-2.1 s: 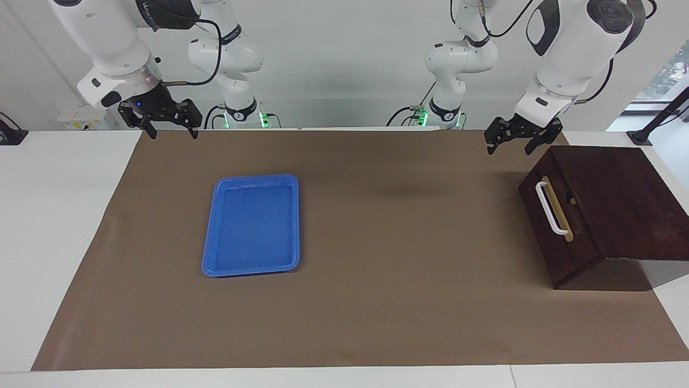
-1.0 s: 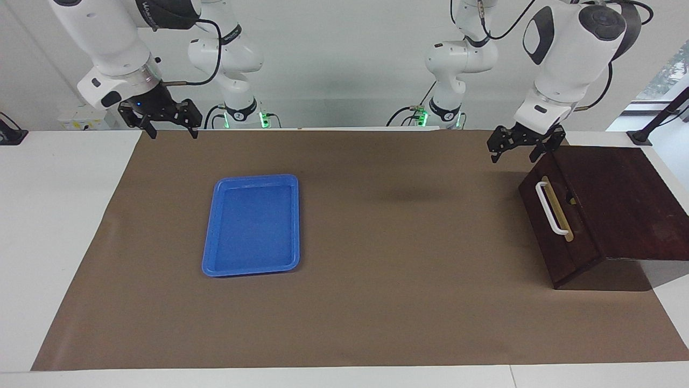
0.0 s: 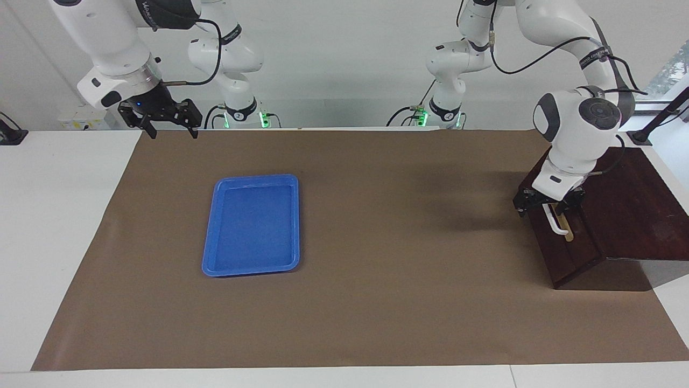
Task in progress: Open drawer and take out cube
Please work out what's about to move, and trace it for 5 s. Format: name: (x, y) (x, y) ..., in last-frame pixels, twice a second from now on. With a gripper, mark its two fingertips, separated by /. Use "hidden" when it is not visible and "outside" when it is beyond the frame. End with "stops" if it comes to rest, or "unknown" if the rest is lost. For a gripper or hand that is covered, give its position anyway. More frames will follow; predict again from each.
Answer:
dark wooden drawer with white handle: (599, 211) (598, 211) (589, 211) (569, 212) (556, 212) stops
yellow cube: hidden hidden hidden (556, 205) (544, 205) stops
robot's left gripper: (523, 216)/(557, 214) (517, 214)/(549, 212) (505, 214)/(538, 214) (481, 212)/(514, 214) (474, 209)/(508, 212) (487, 194)/(524, 195) (519, 191)/(546, 176) (554, 195)/(557, 168) (572, 201)/(553, 174) (572, 206)/(544, 183) (567, 208)/(538, 186)

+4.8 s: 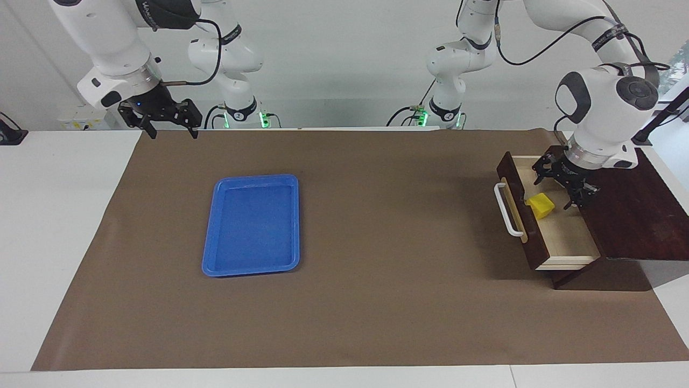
yellow cube: (541, 205) (541, 205) (541, 205) (539, 204) (549, 186) (483, 182) (443, 181) (416, 182) stops
robot's left gripper: (568, 207)/(539, 185) (563, 210)/(535, 188) (557, 210)/(534, 192) (553, 208)/(538, 195) (576, 190)/(560, 175) (501, 192)/(494, 175) (436, 193)/(435, 176) (427, 192)/(428, 175) (427, 193)/(425, 176) (427, 193)/(424, 176) (429, 198)/(424, 181)
robot's right gripper: (156, 135)/(194, 135) (156, 135)/(194, 135) (156, 135)/(194, 135) (156, 135)/(194, 135) (153, 135)/(191, 136) (152, 135)/(190, 135) (185, 139)/(215, 144) (259, 149)/(276, 166) (335, 166)/(342, 190) (375, 178)/(378, 206) (397, 182)/(399, 211)

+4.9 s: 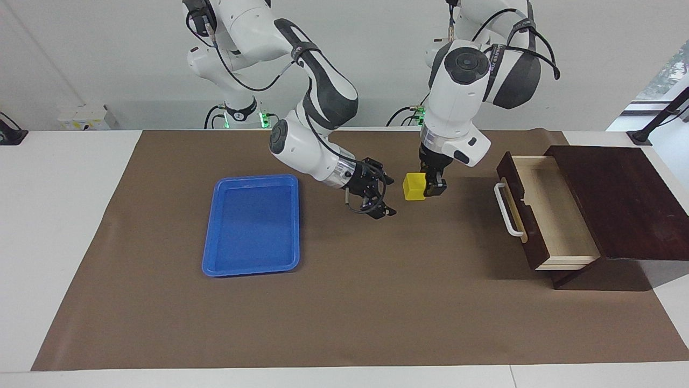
yellow cube: (415, 186) (415, 188) (415, 189) (414, 188) (413, 188) (413, 188) (414, 189) (408, 191) (354, 208) (295, 218) (265, 216)
robot's left gripper: (429, 197)/(424, 181) (429, 198)/(424, 182) (429, 198)/(424, 181) (429, 198)/(424, 181) (427, 197)/(422, 180) (427, 197)/(422, 181) (434, 201)/(426, 178) (461, 214)/(450, 185) (487, 218)/(477, 190) (509, 219)/(500, 191) (522, 222)/(514, 194)
robot's right gripper: (395, 184)/(397, 213) (405, 175)/(409, 203) (405, 175)/(411, 201) (408, 174)/(413, 200) (409, 182)/(413, 198) (409, 182)/(413, 199) (410, 180)/(415, 196) (403, 182)/(407, 198) (367, 197)/(368, 215) (283, 211)/(283, 230) (262, 207)/(263, 223)

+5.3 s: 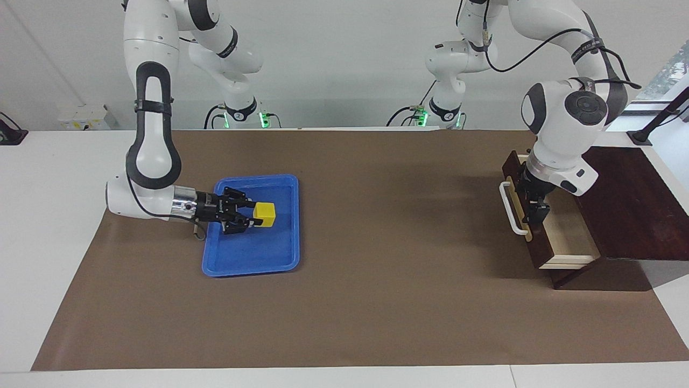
dark wooden drawer with white handle: (558, 211) (583, 211) (594, 211) (599, 211) stops
yellow cube: (264, 214) (262, 217) (265, 219) (270, 210) (274, 198) stops
robot's left gripper: (528, 222)/(520, 194) (555, 222)/(546, 195) (566, 222)/(557, 194) (571, 221)/(563, 194) (534, 215)/(535, 189) (488, 188)/(512, 171) (500, 163)/(535, 157) (539, 151)/(574, 146) (520, 148)/(556, 145) (516, 147)/(552, 145) (512, 147)/(549, 145)
robot's right gripper: (261, 207)/(263, 222) (258, 210)/(260, 225) (263, 211)/(264, 226) (269, 199)/(271, 213) (270, 192)/(273, 206) (271, 190)/(274, 204) (273, 188)/(276, 202) (272, 187)/(276, 203) (269, 184)/(274, 207) (260, 181)/(265, 205) (233, 175)/(245, 196)

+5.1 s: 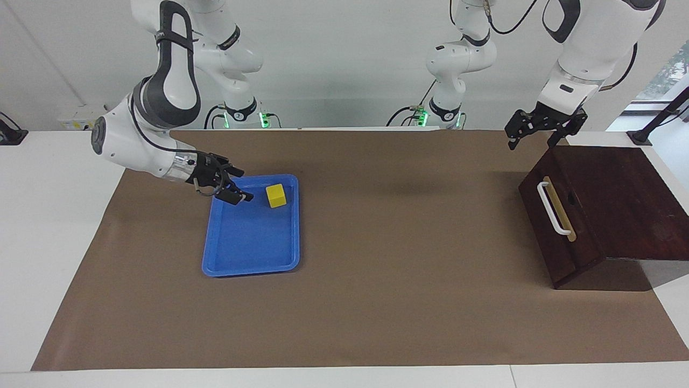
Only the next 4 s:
robot's right gripper: (228, 174)/(241, 194) (192, 176)/(219, 184) (164, 162)/(200, 162) (160, 144)/(198, 140) (155, 156)/(194, 152) (152, 158)/(190, 155) (153, 162)/(191, 158) (150, 156)/(188, 154) (143, 151)/(182, 150)

